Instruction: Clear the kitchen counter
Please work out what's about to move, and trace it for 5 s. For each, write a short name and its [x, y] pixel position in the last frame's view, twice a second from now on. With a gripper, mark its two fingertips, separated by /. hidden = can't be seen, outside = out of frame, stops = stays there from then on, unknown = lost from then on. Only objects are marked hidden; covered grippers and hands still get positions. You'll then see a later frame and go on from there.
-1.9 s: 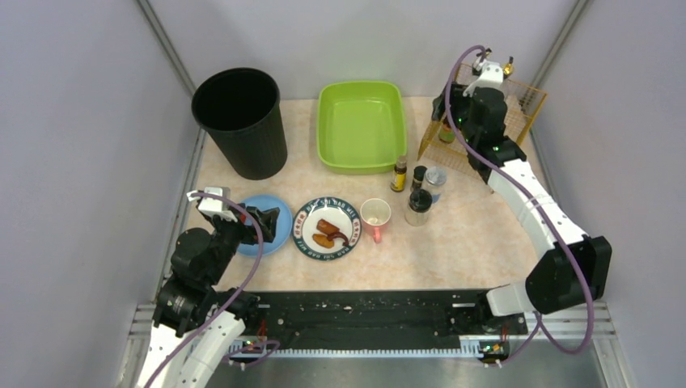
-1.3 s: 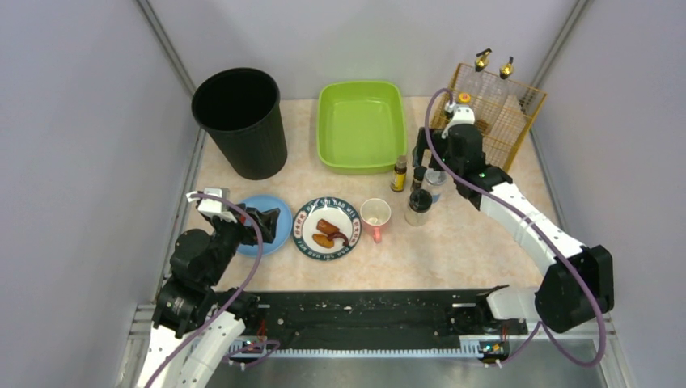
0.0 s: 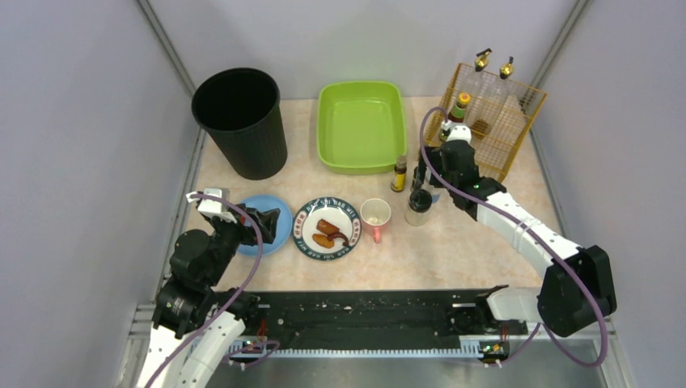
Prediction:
blue-label jar with silver lid: [434, 184] [435, 185] [437, 186] [450, 166] [466, 141] [482, 118] [482, 118] [479, 123] [473, 130] stops
robot's right gripper: [419, 170]/[449, 171] [424, 174]/[444, 174] [430, 175]/[448, 176] [444, 142]/[465, 144] [460, 102]/[483, 105] [483, 92]/[504, 97] [485, 90]/[504, 96] [479, 98]/[497, 104] [475, 111]/[492, 119] stops

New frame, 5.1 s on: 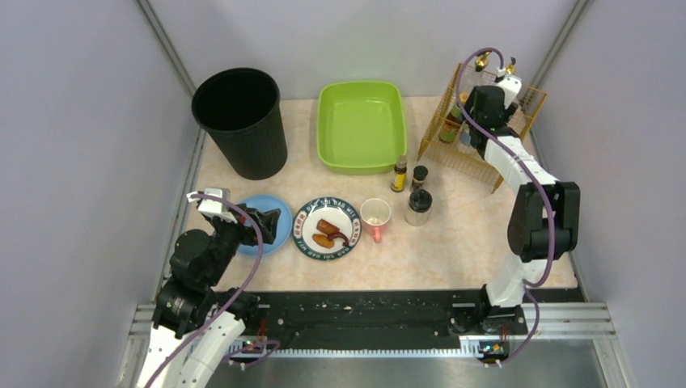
robot's right gripper: [471, 111]/[492, 121] [471, 104]/[497, 115] [427, 120]/[455, 122] [407, 154]/[435, 152] [406, 176]/[439, 173] [403, 189]/[434, 185] [402, 196]/[433, 192] [409, 196]/[428, 194] [416, 194]/[436, 191] [433, 159]/[455, 158] [470, 122]/[493, 127]

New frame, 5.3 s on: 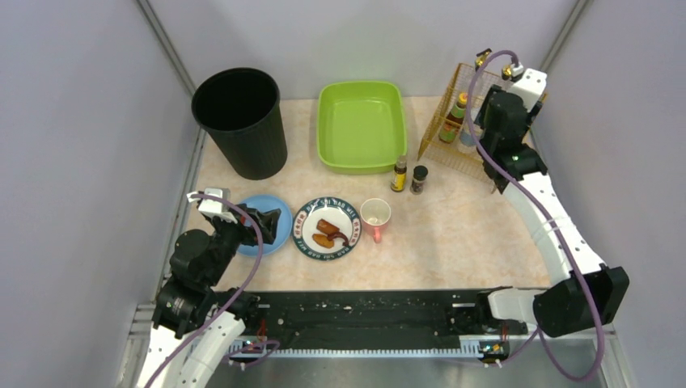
robot's right gripper: [495, 107]/[517, 116] [505, 108]/[525, 118] [513, 103]/[532, 113] [509, 102]/[528, 112] [504, 110]/[522, 120] [501, 117]/[518, 128] [500, 127]/[516, 137] [496, 124]/[516, 137] [498, 119]/[521, 133] [486, 102]/[512, 116] [420, 117]/[448, 120]

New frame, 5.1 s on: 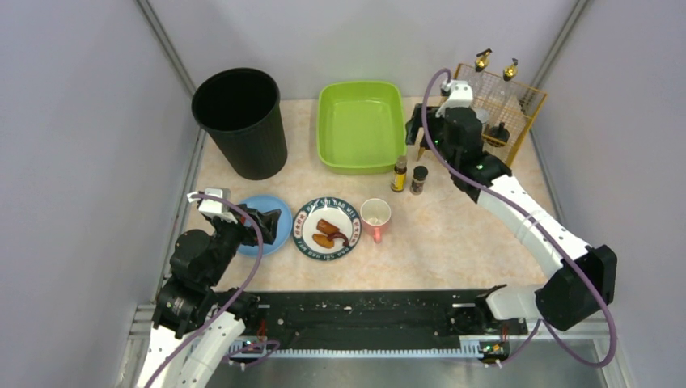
small yellow-label bottle: [399, 175] [399, 175] [399, 175] [399, 174] [398, 174] [398, 173] [407, 162] [425, 143] [443, 123] [446, 129] [443, 135]
robot's right gripper: [408, 124]/[436, 124] [387, 146]/[413, 142] [388, 154]/[411, 150] [391, 157]/[407, 154] [397, 159]/[403, 159] [396, 161]/[403, 160] [401, 143]/[409, 142] [419, 112]/[428, 111] [446, 101]/[454, 101] [448, 111]/[456, 112] [443, 119]/[451, 120]

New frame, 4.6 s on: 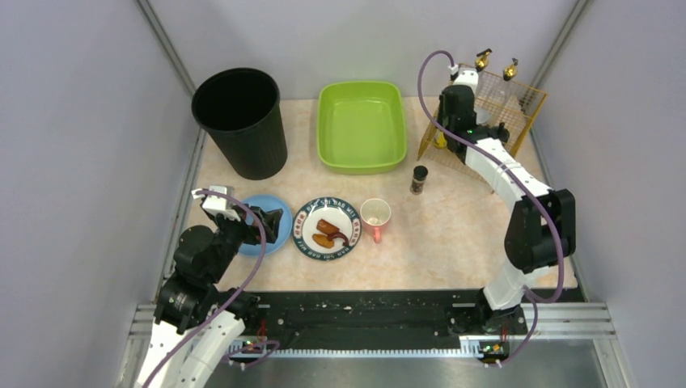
robot's right gripper: [445, 114]/[453, 115] [443, 120]/[451, 121] [441, 120]/[452, 122] [437, 118]/[455, 121] [439, 114]/[463, 119] [410, 134]/[441, 135] [404, 153]/[436, 153] [403, 164]/[433, 163] [404, 167]/[431, 167] [407, 168]/[429, 168] [413, 168]/[424, 168]

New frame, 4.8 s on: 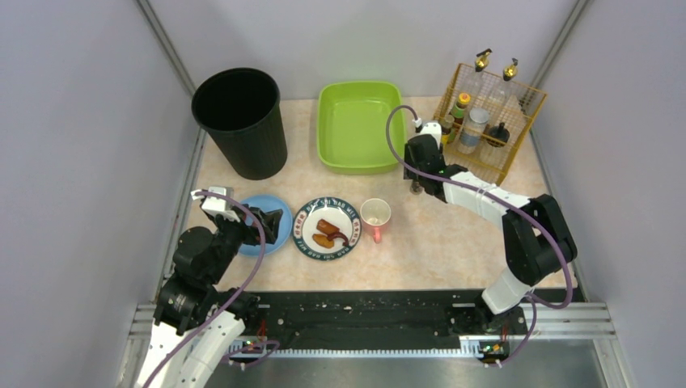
small black-capped spice shaker: [418, 179] [418, 179] [422, 162] hidden hidden hidden hidden hidden hidden [459, 146] [459, 146]
robot's right gripper: [410, 168]/[426, 168] [413, 168]/[425, 168] [422, 149]/[435, 150] [451, 130]/[464, 132] [470, 127]/[482, 131] [468, 129]/[480, 133] [459, 138]/[470, 142] [455, 136]/[472, 142] [454, 132]/[477, 140] [443, 114]/[470, 121] [389, 146]/[416, 141]

